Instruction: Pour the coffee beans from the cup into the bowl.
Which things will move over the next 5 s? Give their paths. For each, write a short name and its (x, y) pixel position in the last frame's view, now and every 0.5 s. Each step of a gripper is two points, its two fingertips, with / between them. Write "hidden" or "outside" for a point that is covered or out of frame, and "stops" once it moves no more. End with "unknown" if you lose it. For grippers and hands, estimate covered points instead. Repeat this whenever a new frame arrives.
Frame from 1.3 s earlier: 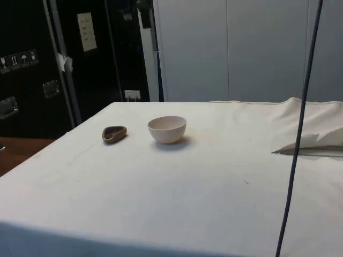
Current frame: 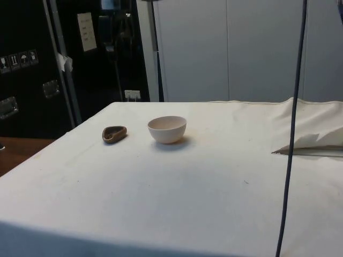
robot gripper: (111, 59)/(127, 56) (111, 70)/(125, 65) (110, 81)/(122, 74) (109, 92)/(121, 84) (111, 104)/(122, 95) (111, 111)/(122, 101) (111, 113)/(123, 103) (113, 116)/(124, 106) (111, 118)/(123, 108) (111, 120)/(122, 111) (112, 124)/(123, 115)

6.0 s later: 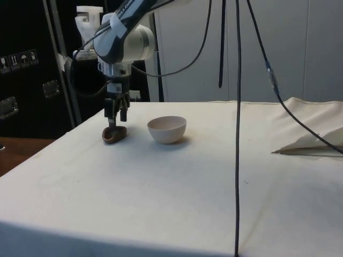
small brown cup: (114, 134) (115, 134) (115, 134) (116, 133) (115, 133) (115, 133) (114, 126) (114, 117) (114, 108) (117, 103) (122, 99)
coffee beans: (113, 135) (113, 135) (113, 134) (114, 134) (113, 133) (113, 133) (112, 126) (111, 117) (111, 109) (115, 104) (120, 100)
robot gripper: (113, 130)/(123, 120) (115, 129)/(122, 123) (117, 129)/(122, 125) (118, 129)/(121, 126) (118, 129)/(121, 126) (118, 129)/(121, 126) (117, 122)/(120, 119) (116, 113)/(119, 111) (117, 104)/(120, 102) (120, 100)/(122, 97) (124, 95)/(127, 93)

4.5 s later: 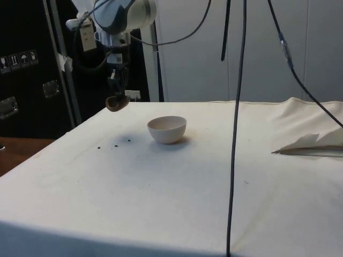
small brown cup: (117, 103) (122, 99) (126, 95) (131, 93) (138, 90) (145, 89) (152, 88) (158, 88) (161, 87) (164, 86) (166, 86)
coffee beans: (115, 104) (120, 100) (124, 96) (129, 94) (136, 91) (143, 90) (150, 90) (156, 90) (160, 90) (163, 90) (165, 89)
robot gripper: (120, 100)/(122, 97) (124, 95)/(127, 93) (128, 92)/(130, 89) (132, 89)/(135, 86) (140, 86)/(143, 84) (147, 85)/(150, 82) (154, 84)/(156, 82) (160, 84)/(162, 81) (163, 83)/(164, 80) (165, 82)/(166, 79) (167, 81)/(168, 79)

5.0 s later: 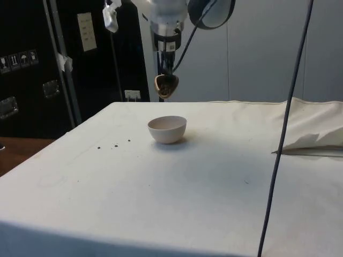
small brown cup: (166, 86) (166, 87) (166, 90) (166, 89) (165, 85) (165, 81) (164, 78) (164, 77) hidden hidden hidden
coffee beans: (165, 89) (166, 92) (165, 96) (165, 96) (164, 94) (163, 92) (163, 90) (163, 89) hidden (162, 107) hidden
robot gripper: (167, 81)/(168, 79) (167, 83)/(168, 80) (166, 86)/(167, 83) (166, 84)/(167, 81) (165, 81)/(166, 78) (164, 78)/(165, 75) (163, 75)/(164, 73) (163, 74)/(164, 72) stops

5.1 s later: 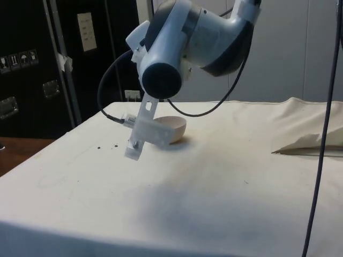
robot gripper: (161, 74)/(162, 73) (161, 77)/(162, 77) (161, 79)/(162, 79) (160, 81)/(161, 82) (159, 81)/(160, 81) (156, 80)/(157, 80) (154, 78)/(155, 78) (151, 77)/(152, 77) (147, 77)/(148, 76) (145, 79)/(146, 78) (142, 82)/(143, 80)

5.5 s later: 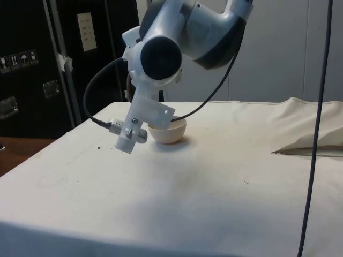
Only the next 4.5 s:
small brown cup: (139, 87) (139, 92) (135, 96) (131, 104) (127, 110) (123, 116) (122, 121) (121, 125) (120, 129) (117, 131)
robot gripper: (140, 84)/(141, 82) (140, 88)/(141, 87) (136, 93)/(137, 91) (131, 101)/(132, 99) (126, 106)/(128, 104) (122, 112)/(124, 110) (121, 117)/(123, 114) (121, 121)/(123, 118) (120, 124)/(122, 121) (118, 126)/(120, 123)

